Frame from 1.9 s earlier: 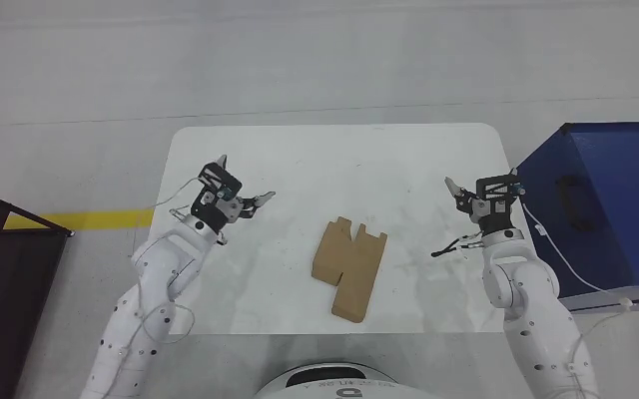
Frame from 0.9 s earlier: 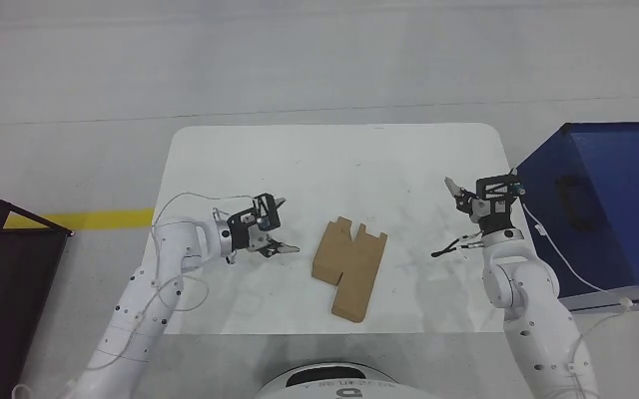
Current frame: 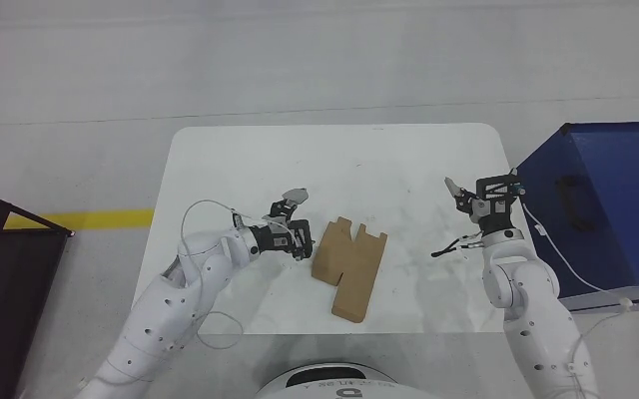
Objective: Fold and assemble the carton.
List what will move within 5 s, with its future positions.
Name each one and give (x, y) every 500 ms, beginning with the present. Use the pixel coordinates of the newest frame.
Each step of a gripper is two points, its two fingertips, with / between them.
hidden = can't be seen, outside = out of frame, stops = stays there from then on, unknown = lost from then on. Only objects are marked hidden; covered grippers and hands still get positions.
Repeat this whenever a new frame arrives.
brown cardboard carton: (349, 266) (349, 266) (349, 266) (349, 266) (353, 267) (360, 261) (350, 237) (334, 211) (329, 198) (329, 192) (329, 188)
robot's left gripper: (304, 188)/(313, 244) (305, 212)/(293, 257) (319, 229)/(294, 264) (319, 239)/(304, 256) (330, 249)/(315, 262) (332, 256)/(331, 256) (324, 218)/(324, 219) (316, 203)/(316, 204) (306, 195)/(306, 195) stops
robot's right gripper: (442, 180)/(507, 169) (442, 180)/(507, 169) (442, 180)/(507, 169) (442, 180)/(507, 169) (442, 180)/(507, 169) (442, 180)/(507, 169) (442, 180)/(507, 169) (381, 204)/(431, 164) (355, 239)/(385, 185) (347, 227)/(366, 190) (357, 204)/(357, 202)

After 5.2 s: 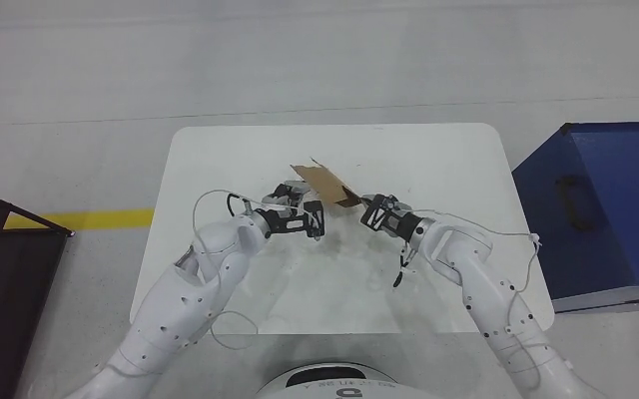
brown cardboard carton: (329, 187) (355, 167) (365, 153) (357, 155) (364, 149) (358, 157) (361, 160) (418, 100) (437, 80) (387, 121) (357, 140)
robot's left gripper: (305, 186)/(306, 191) (260, 177)/(284, 226) (260, 180)/(287, 231) stops
robot's right gripper: (360, 200)/(361, 200) (403, 177)/(403, 177) (407, 180)/(407, 180) (411, 197)/(411, 196) (417, 183)/(417, 182) (401, 188)/(401, 187) (405, 180)/(406, 179) (454, 121)/(454, 121) (473, 114)/(473, 114) (411, 143)/(412, 143) (417, 151)/(417, 150)

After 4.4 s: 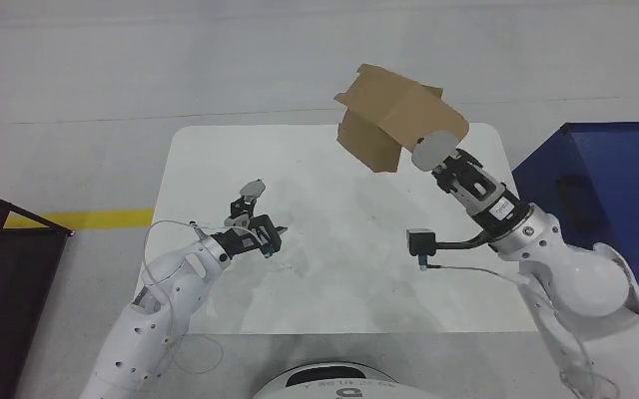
brown cardboard carton: (394, 117) (358, 139) (350, 146) (360, 142) (382, 130) (413, 127) (413, 130) (391, 160) (371, 183) (358, 183) (343, 188)
robot's left gripper: (260, 180)/(286, 231) (260, 180)/(286, 231) (260, 180)/(286, 231) (260, 180)/(286, 231) (260, 180)/(286, 231) (260, 180)/(286, 231) (260, 180)/(286, 231) (279, 182)/(303, 245) (304, 171)/(319, 238) (307, 162)/(322, 201) (293, 159)/(307, 192)
robot's right gripper: (417, 141)/(417, 141) (423, 147)/(423, 146) (410, 154)/(411, 153) (376, 168)/(376, 168) (409, 148)/(408, 148) (439, 149)/(439, 149) (439, 149)/(439, 149) (402, 186)/(402, 186) (415, 191)/(415, 191) (402, 191)/(401, 192) (379, 201)/(378, 201)

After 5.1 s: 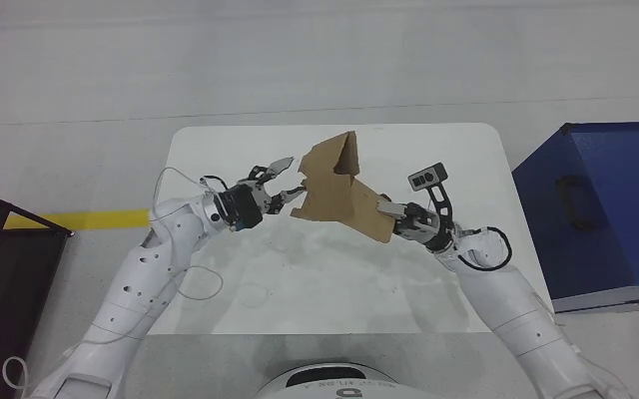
brown cardboard carton: (340, 190) (336, 191) (336, 189) (332, 194) (325, 202) (320, 210) (324, 219) (324, 226) (332, 235) (343, 212) (344, 199)
robot's left gripper: (295, 160)/(308, 193) (305, 183)/(305, 185) (301, 189)/(301, 190) (303, 187)/(303, 188) (305, 188)/(305, 188) (310, 192)/(310, 193) (314, 197)/(314, 198) (318, 212)/(318, 212) (322, 219)/(322, 220) (289, 182)/(300, 218) (310, 205)/(310, 248)
robot's right gripper: (376, 203)/(375, 203) (377, 196)/(377, 197) (377, 188)/(377, 188) (404, 183)/(390, 183) (390, 204)/(373, 200) (361, 192)/(359, 201) (353, 208)/(344, 222) (349, 205)/(342, 215) (344, 213)/(341, 218) (357, 201)/(357, 202) (358, 190)/(357, 190)

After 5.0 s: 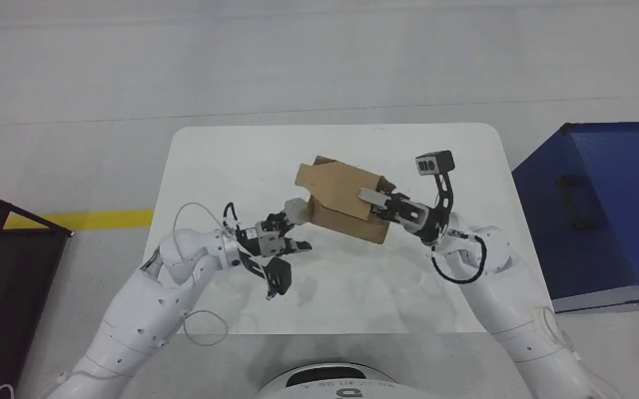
brown cardboard carton: (344, 199) (349, 195) (348, 200) (355, 208) (356, 202) (352, 188) (341, 190) (340, 185) (342, 188) (349, 210) (349, 214)
robot's left gripper: (310, 205)/(310, 248) (298, 198)/(306, 245) (318, 214)/(314, 254) (321, 202)/(319, 248) (327, 221)/(316, 259) (330, 220)/(314, 255) (338, 202)/(327, 247) (338, 202)/(327, 246) (323, 197)/(320, 248) (291, 217)/(301, 264) (274, 208)/(282, 250)
robot's right gripper: (358, 190)/(357, 190) (363, 188)/(363, 188) (360, 194)/(360, 193) (369, 203)/(368, 203) (366, 192)/(366, 192) (370, 175)/(370, 176) (354, 191)/(354, 191) (358, 188)/(358, 188) (362, 186)/(361, 186) (362, 192)/(362, 192) (359, 190)/(358, 191)

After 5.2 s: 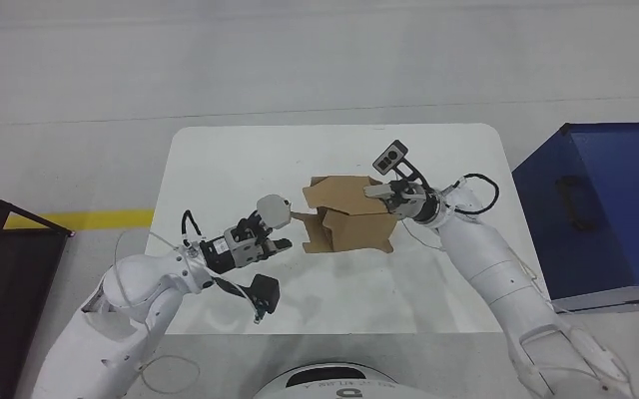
brown cardboard carton: (348, 213) (337, 213) (329, 212) (326, 210) (327, 209) (330, 209) (335, 218) (345, 229) (351, 185) (353, 178) (338, 181)
robot's left gripper: (288, 202)/(289, 244) (299, 206)/(289, 246) (302, 204)/(285, 246) (299, 197)/(282, 240) (303, 209)/(280, 247) (308, 214)/(282, 251) (276, 203)/(271, 245) (262, 221)/(277, 258) (270, 209)/(289, 244) (258, 192)/(287, 234) (275, 175)/(290, 214)
robot's right gripper: (363, 191)/(362, 191) (346, 191)/(345, 192) (339, 193)/(339, 194) (336, 201)/(336, 202) (336, 188)/(336, 188) (332, 188)/(332, 189) (351, 209)/(351, 209) (356, 201)/(355, 202) (363, 158)/(362, 158) (364, 152)/(363, 153) (349, 156)/(349, 156)

